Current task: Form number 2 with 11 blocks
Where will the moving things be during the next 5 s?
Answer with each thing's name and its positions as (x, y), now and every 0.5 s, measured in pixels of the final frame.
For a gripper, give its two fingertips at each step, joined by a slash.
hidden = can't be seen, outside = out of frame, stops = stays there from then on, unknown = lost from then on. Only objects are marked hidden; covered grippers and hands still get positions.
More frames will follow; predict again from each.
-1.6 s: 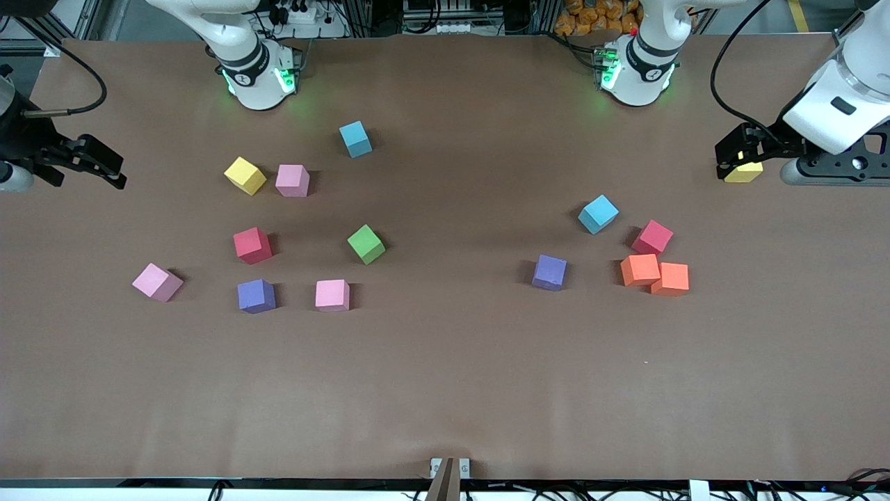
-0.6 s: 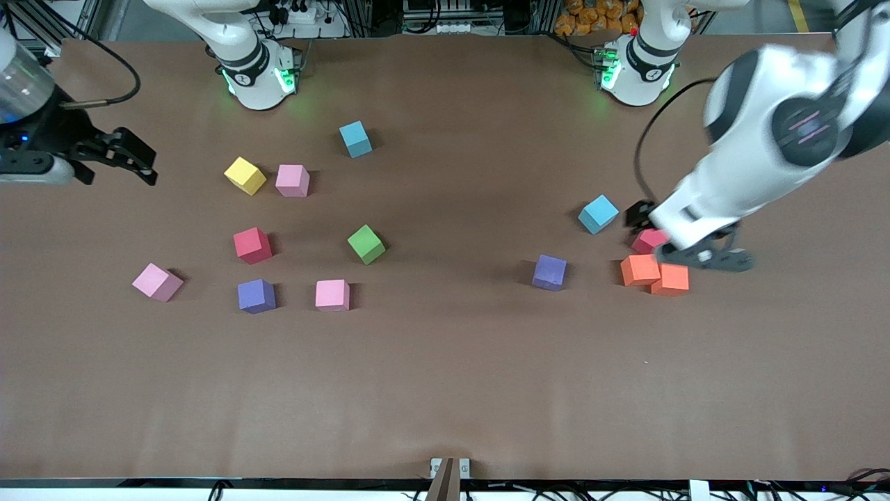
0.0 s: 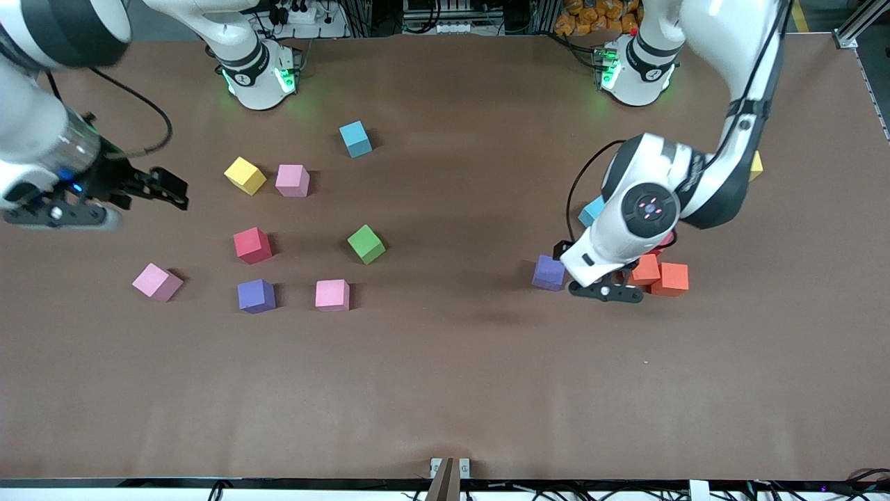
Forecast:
purple block: (549, 273) hidden hidden hidden hidden (483, 221) (452, 180) (441, 155) stops
purple block: (256, 295) (256, 295) (256, 295) (256, 295) (256, 295) (256, 295) (256, 296) (255, 298) (253, 292) (261, 276) (275, 265)
robot's left gripper: (566, 261)/(609, 266) (539, 266)/(577, 272) (534, 268)/(572, 274) (534, 270)/(564, 275) (519, 263)/(541, 265) (467, 217)/(490, 218) (438, 177)/(460, 178) (427, 150)/(448, 150) (427, 150)/(447, 148) (428, 150)/(448, 147) (428, 152)/(455, 150)
robot's right gripper: (133, 205)/(185, 205) (173, 250)/(219, 247) (206, 284)/(247, 278) (224, 292)/(262, 285) (232, 300)/(268, 292) (237, 303)/(273, 295) (242, 302)/(270, 296) (244, 304)/(264, 299) (240, 297)/(261, 292) (250, 278)/(272, 272) (261, 267)/(282, 261)

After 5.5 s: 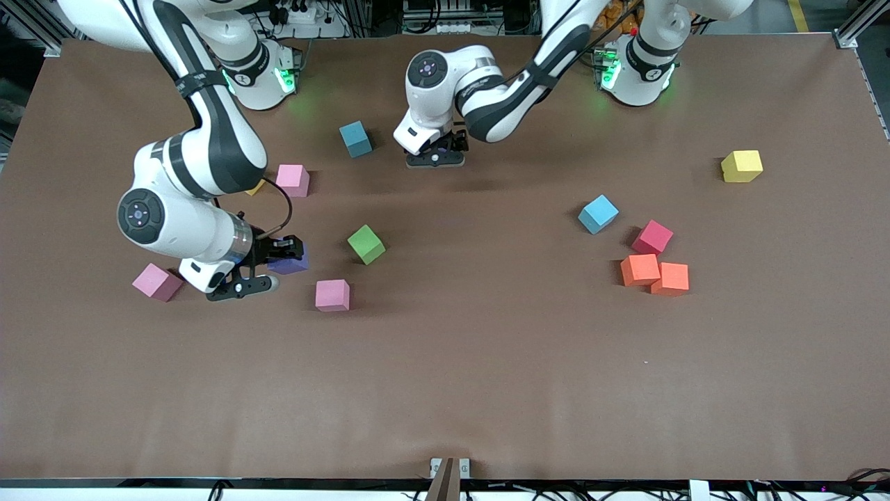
purple block: (289, 257) (314, 242) hidden (394, 153) (404, 138) (408, 149) (412, 150) stops
robot's left gripper: (419, 156)/(454, 154) (439, 183)/(476, 177) (526, 231)/(562, 216) (603, 241)/(635, 218) (612, 234)/(642, 211) (600, 222)/(629, 201) (592, 223)/(620, 203) (589, 222)/(617, 202) (585, 221)/(610, 205) (586, 223)/(606, 214) (560, 211)/(581, 204)
robot's right gripper: (278, 260)/(299, 256) (305, 247)/(325, 236) (347, 206)/(360, 188) (390, 159)/(395, 141) (409, 144)/(410, 127) (408, 160)/(410, 144) (413, 161)/(414, 145) (415, 161)/(417, 146) (416, 161)/(418, 145) (418, 163)/(420, 142) (421, 163)/(425, 135)

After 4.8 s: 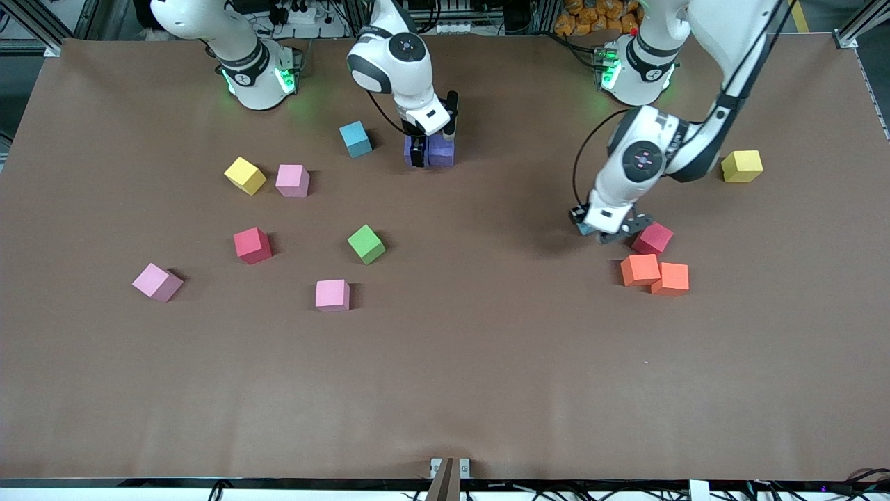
light blue block: (591, 218) hidden (540, 185) (525, 178) (504, 167) (492, 162) (483, 159) (474, 155) (469, 154) stops
robot's left gripper: (579, 220)/(599, 212) (549, 196)/(572, 195) (538, 182)/(560, 188) (527, 173)/(544, 187) (504, 158)/(513, 175) (482, 146)/(486, 164) (477, 147)/(478, 165) (473, 147)/(474, 164) (470, 148)/(471, 165) (468, 147)/(468, 164) (462, 140)/(463, 166)
robot's right gripper: (420, 165)/(424, 138) (417, 152)/(421, 123) (376, 170)/(390, 138) (306, 228)/(336, 199) (286, 265)/(325, 250) (302, 305)/(341, 298) (310, 311)/(347, 309) (310, 305)/(346, 306) (313, 299)/(347, 302) (321, 299)/(345, 302) (323, 296)/(348, 298)

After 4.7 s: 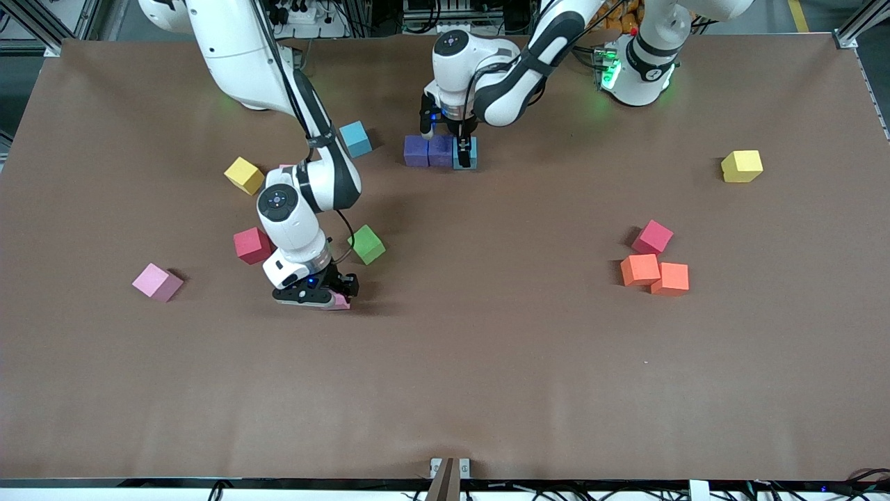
pink block: (334, 295) (356, 282) (378, 269) (402, 253) (442, 212) (452, 196) (461, 182) (466, 175) stops
robot's left gripper: (466, 142)/(466, 165) (461, 142)/(461, 169) (463, 131)/(466, 158) (480, 129)/(490, 157) (561, 189)/(589, 219) (623, 239)/(660, 263) (633, 258)/(673, 267) (617, 262)/(655, 257) (630, 243)/(667, 256) (648, 231)/(680, 252) (641, 228)/(672, 248)
robot's right gripper: (323, 299)/(347, 301) (325, 293)/(350, 294) (357, 276)/(381, 280) (391, 256)/(415, 263) (430, 214)/(454, 218) (443, 196)/(468, 198) (452, 184)/(475, 187) (457, 177)/(480, 179) (456, 179)/(479, 182) (451, 179)/(482, 183) (443, 187)/(478, 193)

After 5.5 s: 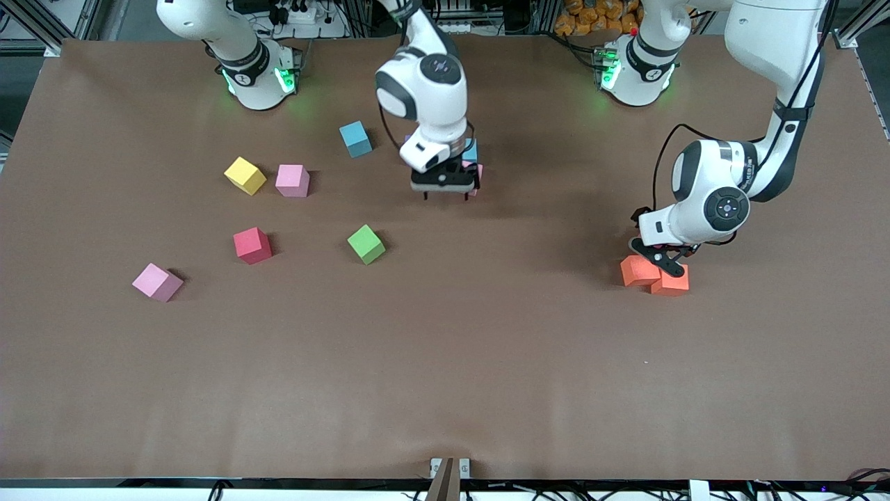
crimson block: (652, 238) (622, 234) (592, 230) (562, 226) (506, 216) (477, 208) (466, 207) stops
green block: (366, 244) (366, 244) (367, 245) (367, 246) (367, 246) (351, 257) (320, 264) (305, 264) stops
robot's left gripper: (639, 226)/(670, 247) (642, 231)/(663, 244) (614, 226)/(635, 234) (536, 218)/(558, 221) (480, 210)/(502, 210) (451, 202)/(472, 200) (442, 203)/(463, 201) (444, 202)/(465, 203) (449, 198)/(469, 201) stops
robot's right gripper: (428, 197)/(465, 198) (378, 246)/(414, 234) (369, 253)/(401, 234) (358, 262)/(387, 239) (350, 260)/(378, 238) (342, 264)/(361, 251) (304, 271)/(322, 258) (291, 271)/(311, 258) stops

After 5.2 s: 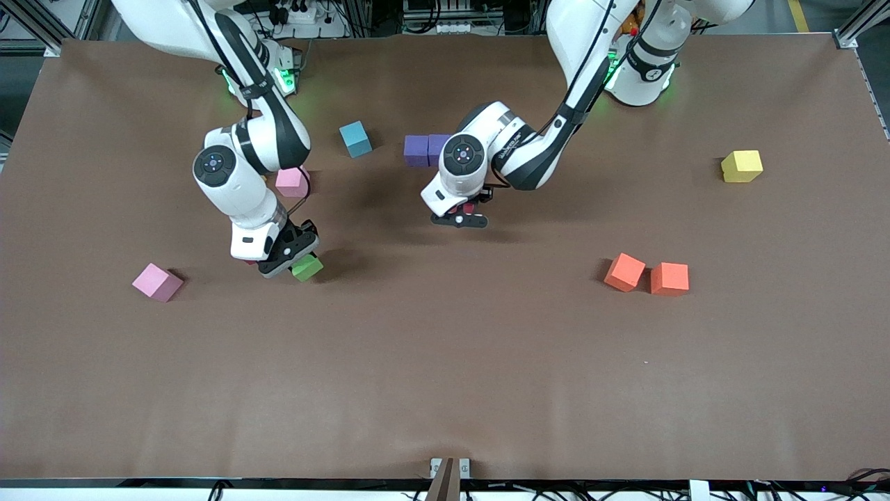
green block: (305, 263) (305, 263) (305, 263) (305, 263) (305, 263) (305, 263) (305, 263) (309, 261) (325, 255) (341, 248) (355, 242)
robot's left gripper: (451, 198)/(471, 200) (452, 199)/(472, 200) (456, 202)/(476, 203) (454, 203)/(474, 202) (452, 199)/(472, 199) (453, 196)/(473, 196) (450, 196)/(478, 196) (446, 198)/(480, 199) (472, 203)/(511, 202) (561, 227)/(604, 221) (617, 255)/(660, 261)
robot's right gripper: (293, 270)/(312, 257) (293, 270)/(312, 257) (293, 270)/(312, 257) (293, 270)/(312, 256) (293, 270)/(312, 256) (293, 269)/(312, 256) (293, 269)/(312, 256) (293, 269)/(312, 256) (293, 270)/(312, 256) (314, 263)/(330, 248) (359, 246)/(367, 227)

